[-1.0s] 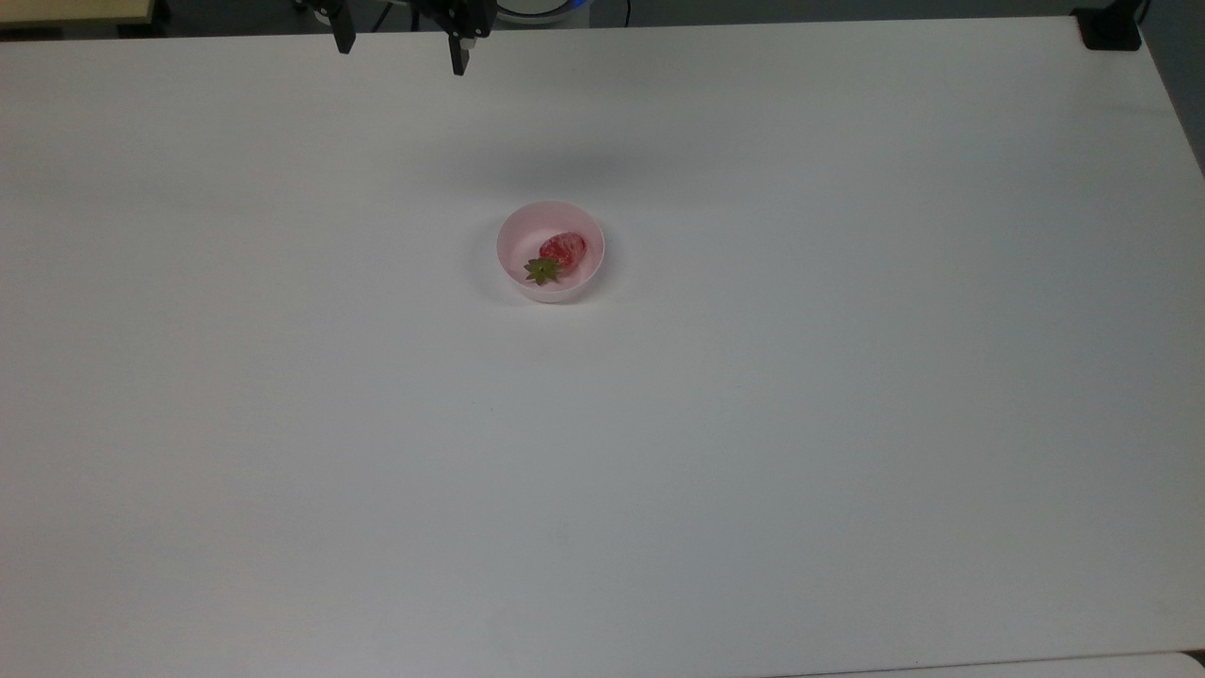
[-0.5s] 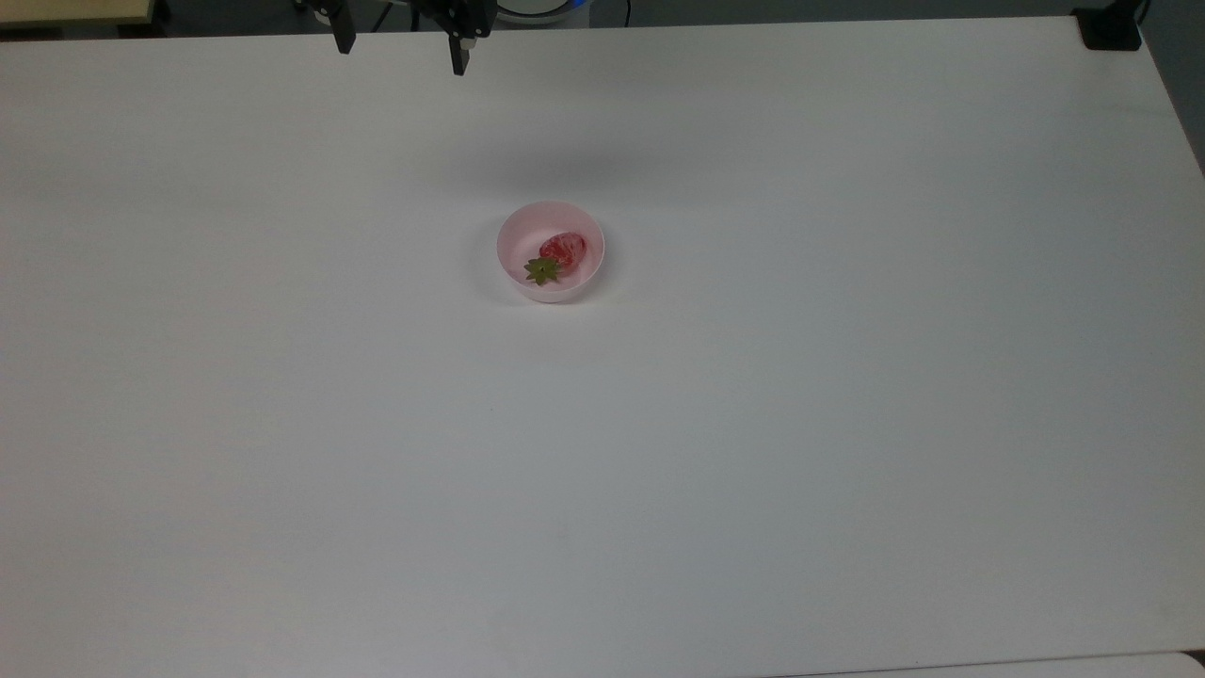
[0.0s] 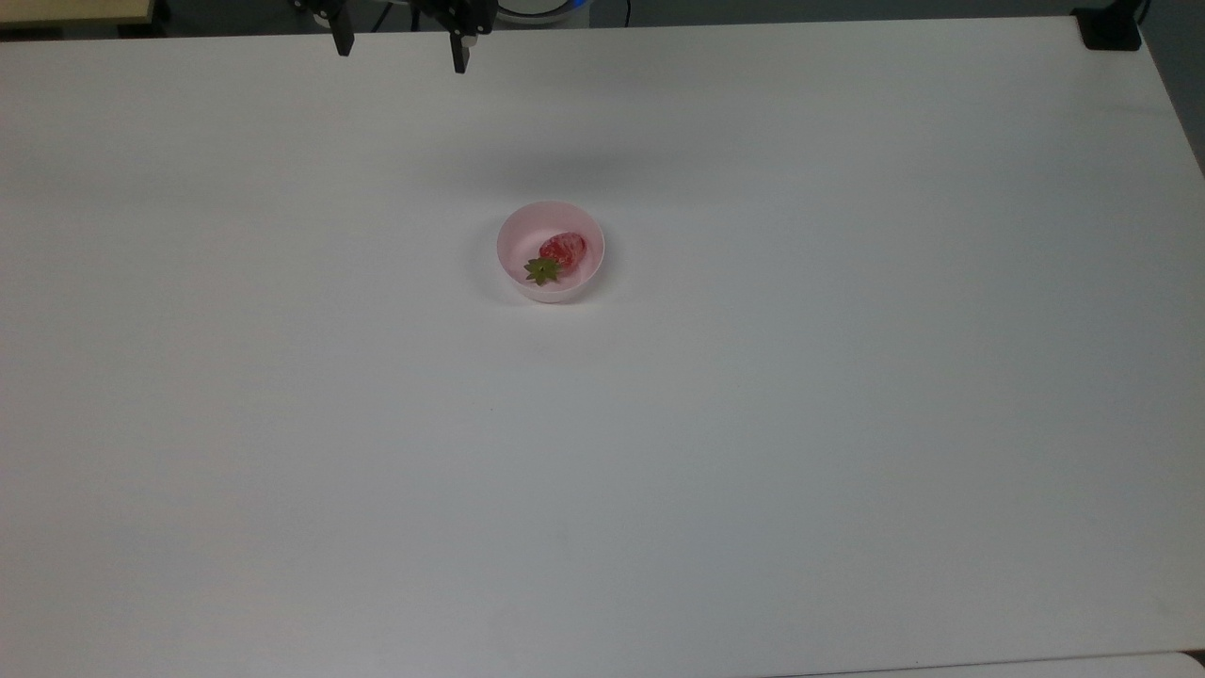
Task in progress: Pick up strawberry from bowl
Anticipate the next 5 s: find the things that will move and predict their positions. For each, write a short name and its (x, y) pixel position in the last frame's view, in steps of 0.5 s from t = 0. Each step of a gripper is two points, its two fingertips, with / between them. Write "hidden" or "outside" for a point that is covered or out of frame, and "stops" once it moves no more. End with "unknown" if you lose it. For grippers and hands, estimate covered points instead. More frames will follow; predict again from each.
red strawberry: (557, 256) (557, 256) (557, 256) (557, 256) (557, 256) (559, 261) (546, 256) (466, 170) (359, 156) (317, 183) (322, 190)
black robot gripper: (345, 55)/(461, 72) (386, 114)/(492, 91) (456, 190)/(544, 187) (494, 222)/(562, 233) (509, 240)/(567, 255) (529, 255)/(580, 268) (533, 256)/(569, 266) (450, 170)/(488, 177) (341, 154)/(381, 160) (295, 177)/(346, 184) (284, 151)/(369, 158)

